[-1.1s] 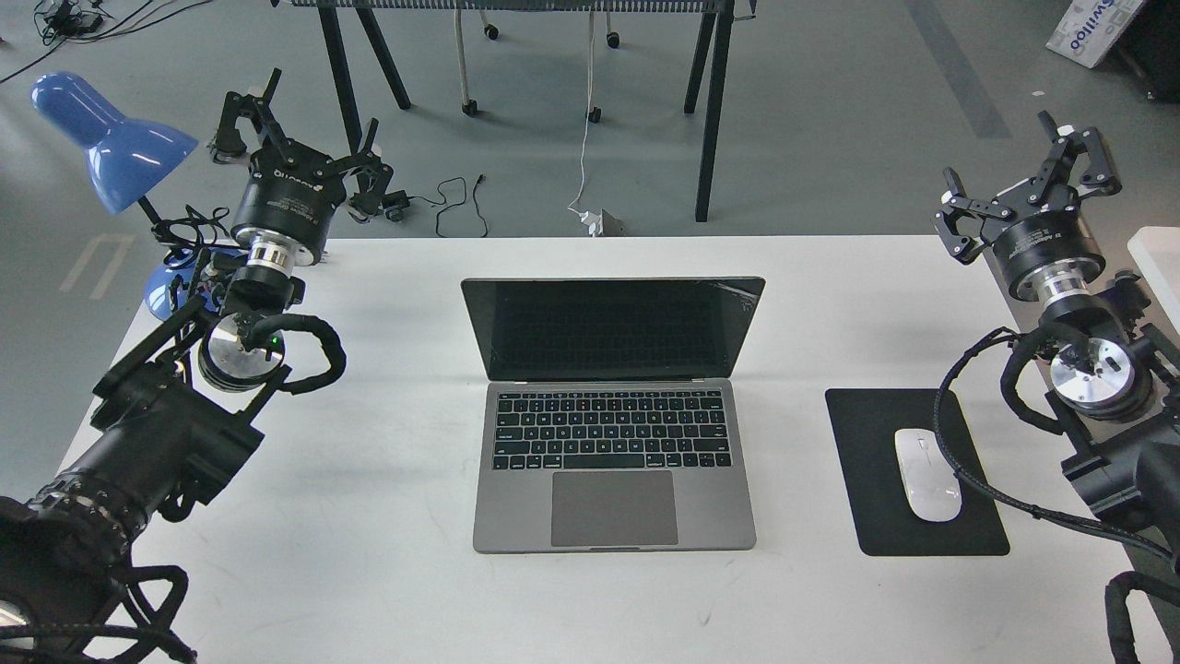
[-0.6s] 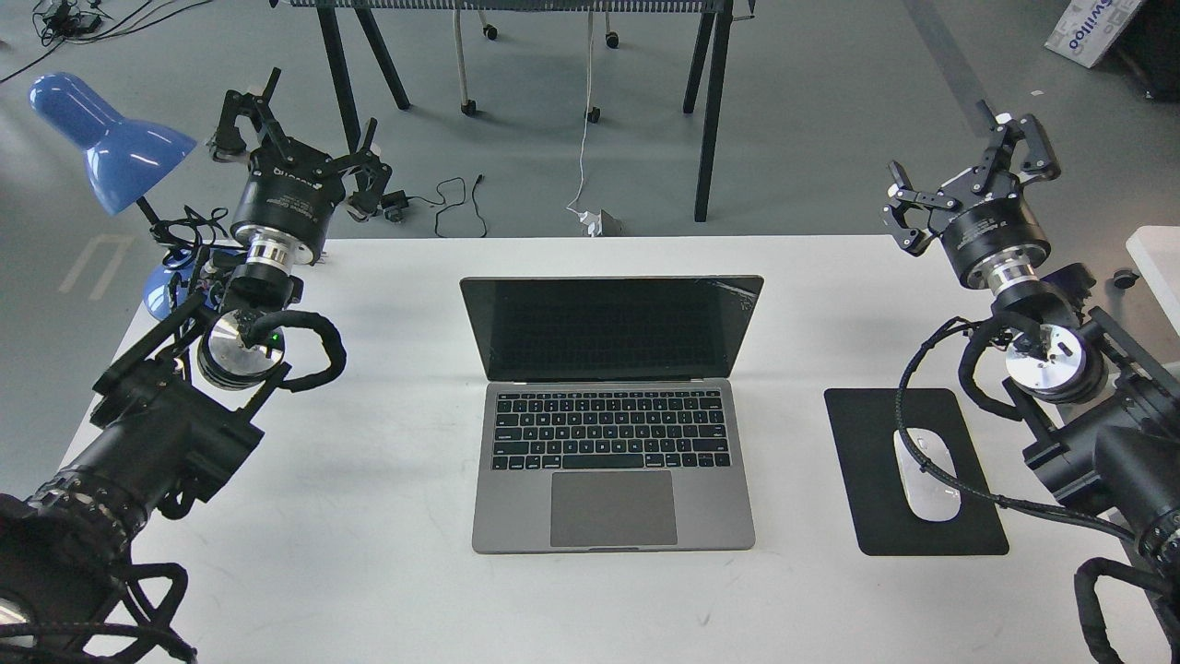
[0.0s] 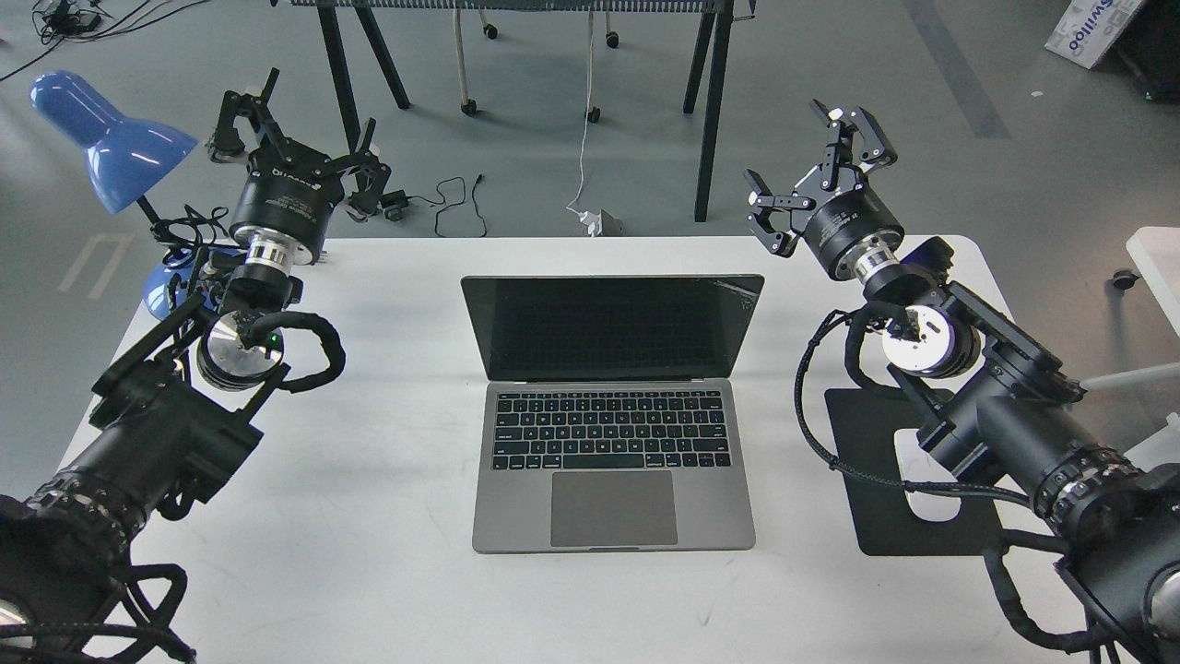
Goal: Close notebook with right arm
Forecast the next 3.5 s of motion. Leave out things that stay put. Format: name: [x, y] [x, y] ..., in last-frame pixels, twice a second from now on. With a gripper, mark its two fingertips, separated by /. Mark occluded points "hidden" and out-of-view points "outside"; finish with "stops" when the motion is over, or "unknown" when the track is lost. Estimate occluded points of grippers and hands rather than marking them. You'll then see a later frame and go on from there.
grey laptop: [614, 413] [614, 420] [614, 456] stops
robot's right gripper: [826, 108]/[764, 170] [781, 152]/[724, 217] [736, 237]/[696, 306] [722, 300]/[697, 370] [704, 358]/[695, 427] [709, 375]/[702, 443] [731, 334]/[717, 402] [916, 75]/[842, 144]

